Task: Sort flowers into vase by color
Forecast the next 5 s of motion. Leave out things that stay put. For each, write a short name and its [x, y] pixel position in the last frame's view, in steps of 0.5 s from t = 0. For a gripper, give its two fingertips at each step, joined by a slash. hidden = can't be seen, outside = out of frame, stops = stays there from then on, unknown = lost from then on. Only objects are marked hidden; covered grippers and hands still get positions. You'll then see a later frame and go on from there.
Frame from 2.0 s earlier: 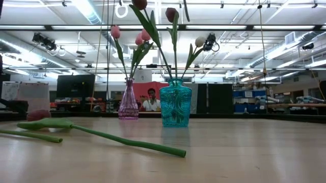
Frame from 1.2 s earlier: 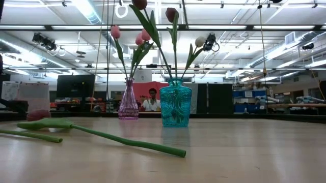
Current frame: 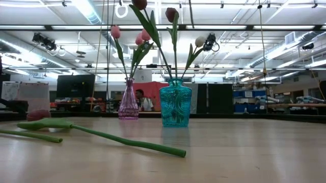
white tulip: [191, 6] [224, 6] [202, 19] [180, 32] [170, 43] [168, 55] [161, 69] stops
robot's left gripper: outside outside outside [130, 33]/[127, 20] [124, 44]/[121, 33] [123, 46]/[120, 36] [117, 55]/[115, 46] [117, 41]/[114, 33] [94, 65]/[80, 56] [85, 96]/[58, 94] [89, 123]/[66, 128]
robot's right gripper: outside outside [202, 13]/[202, 13] [175, 29]/[175, 29] [166, 40]/[166, 40] [166, 51]/[167, 52] [167, 53]/[170, 53] [186, 33]/[188, 34] [213, 30]/[213, 35] [211, 35]/[212, 41] [206, 38]/[207, 44]

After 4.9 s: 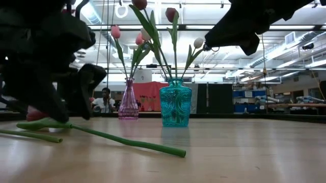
red tulip: [87, 131] [95, 109] [103, 88] [110, 73] [115, 68] [127, 46] [140, 20] hidden hidden [168, 4] [166, 10]
robot's left gripper: [89, 116]/[66, 119] [75, 136]/[70, 138] [106, 100]/[105, 100] [131, 71]/[131, 71] [132, 68]/[132, 68] [142, 54]/[135, 50] [130, 58]/[122, 49] outside outside outside outside
robot's right gripper: [207, 39]/[208, 45] [205, 34]/[206, 40] [203, 22]/[202, 29] [181, 53]/[180, 57] [177, 76]/[177, 75] [183, 79]/[183, 79] [159, 35]/[159, 35] outside outside outside outside

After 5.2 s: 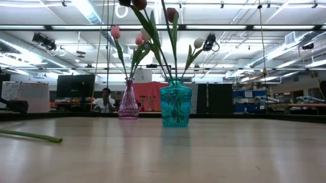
red tulip: [166, 13] [167, 30] [167, 44] [165, 49] [163, 52] stops
white tulip: [15, 133] [15, 133] [15, 133] [15, 133] [15, 133] [15, 133] [26, 106] [62, 77] [85, 66] [90, 64] [104, 46]
robot's left gripper: outside [171, 20]/[171, 20] [167, 45]/[168, 42] [117, 48]/[108, 42] [19, 99]/outside outside outside [83, 68]/[82, 68] [94, 65]/[94, 65] [98, 61]/[98, 61] [107, 48]/[97, 41]
robot's right gripper: outside outside outside outside outside/[186, 5] [177, 2]/[181, 8] outside/[179, 8] [179, 10]/[179, 17] [181, 4]/[181, 12] [182, 11]/[182, 12] [181, 15]/[181, 15]

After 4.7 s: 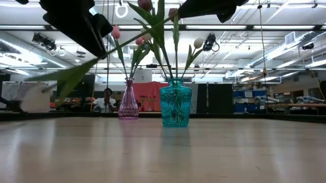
white tulip: [91, 64] [113, 35] hidden hidden hidden hidden hidden hidden [139, 13] [154, 14] [169, 15]
robot's left gripper: [103, 58]/[100, 57] [99, 58]/[87, 51] [125, 1]/outside outside outside outside outside outside outside outside outside
robot's right gripper: [182, 14]/[182, 14] [176, 3]/[176, 3] outside outside outside outside outside [185, 19]/[187, 34] outside outside outside

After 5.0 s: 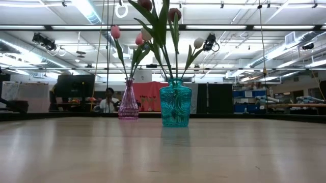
white tulip: [169, 15] hidden hidden [197, 20] [187, 30] [179, 40] [180, 50] [180, 60] [180, 64] stops
robot's left gripper: outside outside outside [90, 20]/[80, 11] [93, 34]/[87, 28] [92, 35]/[86, 29] [91, 35]/[85, 29] [89, 27]/[83, 19] [89, 26]/[85, 20] [81, 30]/[78, 24] [79, 33]/[78, 30]
robot's right gripper: outside outside outside [193, 17]/[194, 18] [181, 20]/[181, 20] [177, 29]/[177, 29] [174, 51]/[175, 52] [183, 45]/[186, 47] [208, 35]/[209, 39] [233, 33]/[233, 38] [248, 28]/[247, 34]

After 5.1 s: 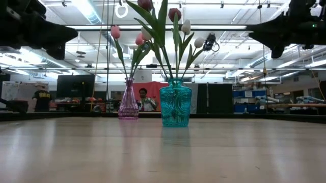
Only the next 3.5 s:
robot's left gripper: [77, 33]/[75, 31] [58, 34]/[56, 33] [59, 27]/[57, 26] [59, 23]/[57, 22] stops
robot's right gripper: [249, 29]/[248, 35] [250, 35]/[249, 41] stops

